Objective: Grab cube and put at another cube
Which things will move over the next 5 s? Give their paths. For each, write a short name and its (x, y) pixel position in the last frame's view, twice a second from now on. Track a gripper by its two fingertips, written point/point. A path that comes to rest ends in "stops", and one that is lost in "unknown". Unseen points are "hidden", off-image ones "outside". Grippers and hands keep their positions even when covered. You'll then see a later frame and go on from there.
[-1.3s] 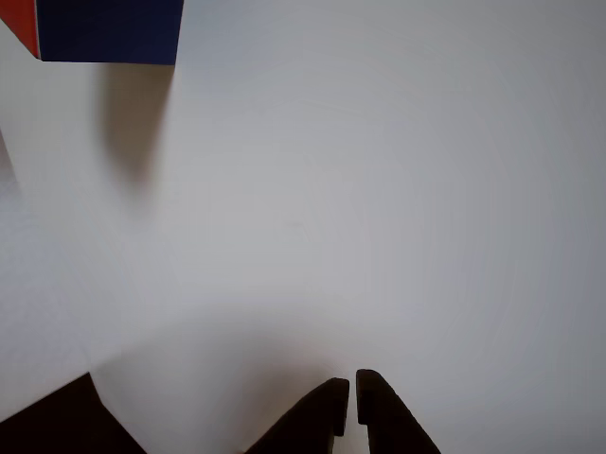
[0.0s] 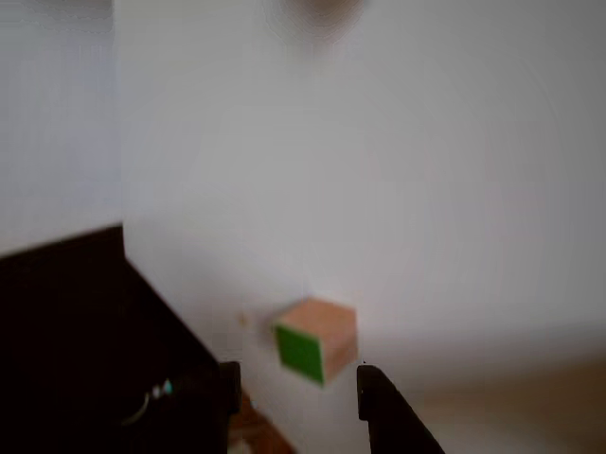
wooden cube with green face: (316, 340) (270, 303) (265, 313) (236, 342) (208, 395) (232, 442) (256, 430) stops
black robot gripper: (233, 363)/(365, 366) (161, 368)/(365, 364) (105, 377)/(365, 364) (87, 382)/(365, 364) (85, 382)/(365, 364) (120, 374)/(365, 364) (151, 369)/(365, 364) stops

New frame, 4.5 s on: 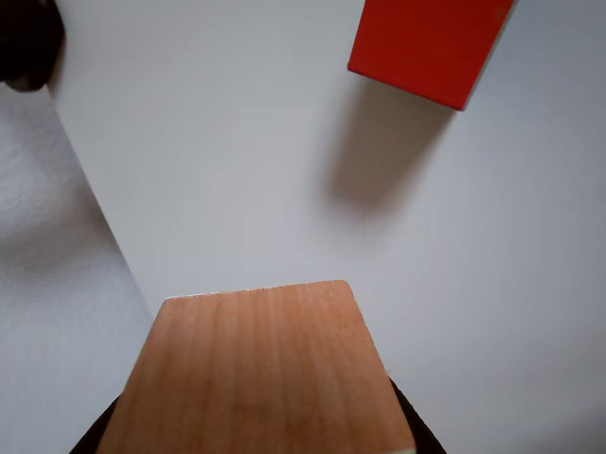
wooden cube with green face: (256, 430) (256, 430) (256, 430) (256, 430) (256, 430) (256, 430) (241, 337) (301, 132) (377, 13) (89, 0) hidden
black robot gripper: (151, 369)/(365, 364) (151, 369)/(365, 364) (151, 369)/(365, 364) (151, 369)/(365, 364) (151, 369)/(365, 364) (151, 369)/(365, 364) (108, 377)/(365, 363) (72, 386)/(365, 364) (236, 370)/(363, 367) (331, 377)/(363, 370) (345, 380)/(363, 370)

